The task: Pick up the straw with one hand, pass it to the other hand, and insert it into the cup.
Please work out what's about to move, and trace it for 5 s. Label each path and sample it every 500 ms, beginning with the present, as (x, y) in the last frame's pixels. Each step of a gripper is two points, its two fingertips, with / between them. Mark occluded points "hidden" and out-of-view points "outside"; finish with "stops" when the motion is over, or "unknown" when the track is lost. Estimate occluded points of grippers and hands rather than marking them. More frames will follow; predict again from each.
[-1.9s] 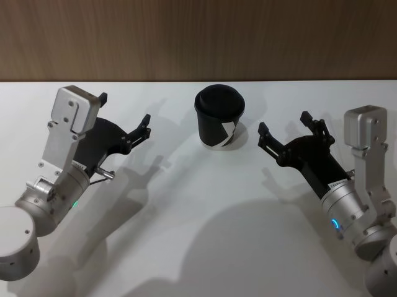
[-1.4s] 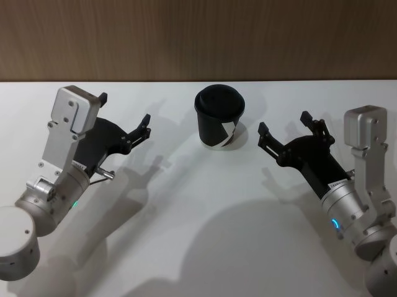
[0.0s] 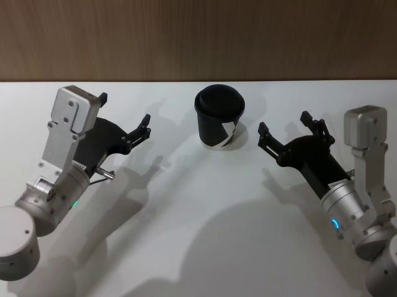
robot's right gripper: (263, 125)/(304, 114) (263, 125)/(304, 114) (270, 128)/(312, 117) (286, 136)/(328, 127) (295, 147)/(338, 137) (305, 157)/(347, 149) (313, 162)/(355, 155) (318, 164)/(359, 158) (320, 166)/(361, 160) stops

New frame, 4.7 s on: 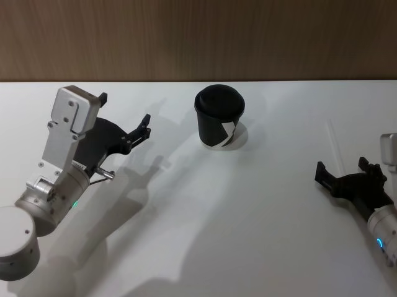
white translucent straw: (338, 155) (338, 155) (338, 155) (338, 155) (338, 155) (337, 154) (334, 153) (331, 152) (325, 125) (311, 95) (287, 84)
robot's right gripper: (321, 165)/(362, 160) (321, 167)/(361, 161) (320, 168)/(361, 162) (319, 168)/(359, 163) (324, 168)/(352, 164) (334, 167)/(343, 166) (338, 168)/(340, 167) (338, 165)/(340, 165) (337, 143)/(338, 142) (327, 115)/(328, 114) (307, 99)/(308, 98)

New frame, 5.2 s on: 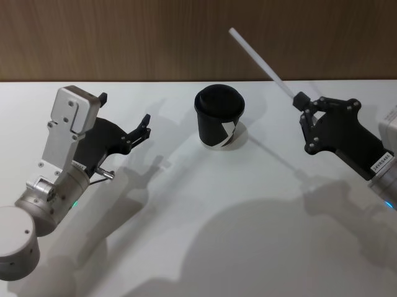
white translucent straw: (278, 80) (257, 81) (236, 83) (230, 83) stops
robot's left gripper: (105, 95)/(146, 116) (105, 95)/(147, 117) (114, 93)/(154, 118) (114, 86)/(153, 114) (118, 80)/(153, 108) (140, 80)/(171, 99) (161, 78)/(188, 86) (180, 71)/(202, 71) (193, 65)/(213, 63) (202, 61)/(220, 57) (209, 57)/(221, 55)
robot's right gripper: (297, 97)/(298, 96) (273, 97)/(275, 96) (261, 100)/(262, 98) (258, 101)/(259, 99) stops

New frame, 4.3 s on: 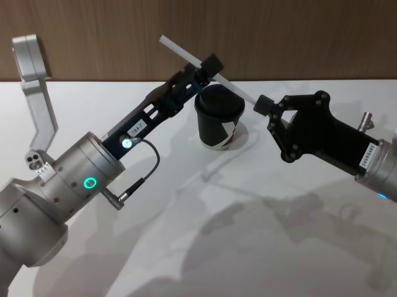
white translucent straw: (228, 84) (228, 84) (228, 85) (228, 85) (228, 85) (228, 78) (229, 59) (235, 36) (231, 20) (225, 18) (222, 26)
robot's left gripper: (199, 63)/(218, 60) (206, 58)/(222, 55) (211, 57)/(218, 55) (212, 59)/(212, 59) (212, 59)/(212, 58) (210, 52)/(211, 52) (217, 28)/(218, 29) (231, 0)/(232, 1) outside outside outside
robot's right gripper: (257, 101)/(258, 99) (257, 101)/(258, 99) (257, 101)/(258, 99) (257, 101)/(258, 99) (250, 106)/(259, 91) (242, 118)/(264, 78) (239, 125)/(269, 72) stops

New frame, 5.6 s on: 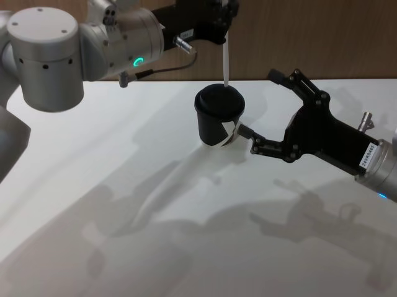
white translucent straw: (225, 34) (227, 36) (230, 38) (229, 39) (229, 42) (229, 45) (229, 49) (229, 59) (228, 71) (234, 81) (234, 85)
robot's left gripper: (233, 4)/(235, 5) (233, 9)/(235, 10) (237, 8)/(239, 9) (237, 11)/(238, 12) (236, 13)/(238, 15) (235, 17)/(237, 18) (237, 21)/(238, 22) (237, 31)/(238, 32) (236, 44)/(237, 45) (232, 47)/(238, 52) (225, 44)/(247, 58)

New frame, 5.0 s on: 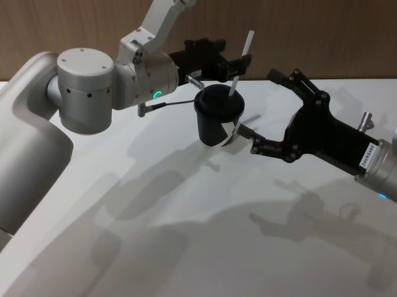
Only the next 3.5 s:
robot's left gripper: (225, 44)/(247, 58) (221, 45)/(254, 68) (218, 49)/(250, 76) (210, 50)/(243, 76) (206, 51)/(240, 78) (206, 53)/(241, 80) stops
robot's right gripper: (239, 125)/(269, 72) (242, 114)/(275, 64) (252, 79)/(291, 44) (253, 67)/(294, 43) (252, 64)/(294, 44) (254, 67)/(295, 48) (258, 67)/(300, 49) (259, 68)/(301, 50)

